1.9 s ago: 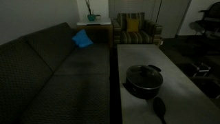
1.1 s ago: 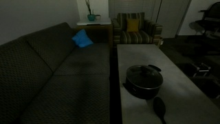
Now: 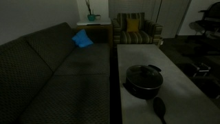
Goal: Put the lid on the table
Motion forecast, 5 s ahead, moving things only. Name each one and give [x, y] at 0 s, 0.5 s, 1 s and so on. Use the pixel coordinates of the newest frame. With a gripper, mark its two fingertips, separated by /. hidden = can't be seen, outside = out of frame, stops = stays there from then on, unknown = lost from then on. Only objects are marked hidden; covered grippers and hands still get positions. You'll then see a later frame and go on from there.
gripper: outside [213, 7]/[190, 10] [191, 30]/[176, 34] [180, 33]/[166, 37] [161, 48]/[149, 52] [149, 55]/[138, 58] [148, 63]/[138, 67] [148, 65]/[137, 69] [150, 68]/[140, 72] [149, 71]/[142, 75] [147, 72]/[143, 74]

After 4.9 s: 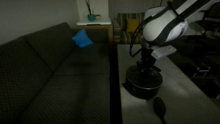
glass lid with black handle: [144, 76] [145, 75] [152, 70] [174, 67] [179, 71] [179, 77] [182, 83] [187, 84] [185, 86] [181, 84] [177, 88]
gripper: [147, 72]/[143, 74] [147, 71]/[143, 73] [153, 65]/[149, 67] [178, 63]/[173, 65] [191, 67]/[184, 67] [180, 74]/[175, 74] [186, 80]/[180, 80] [196, 80]/[189, 80] [188, 82]/[182, 83] [186, 82]/[180, 82] [180, 85]/[175, 86]

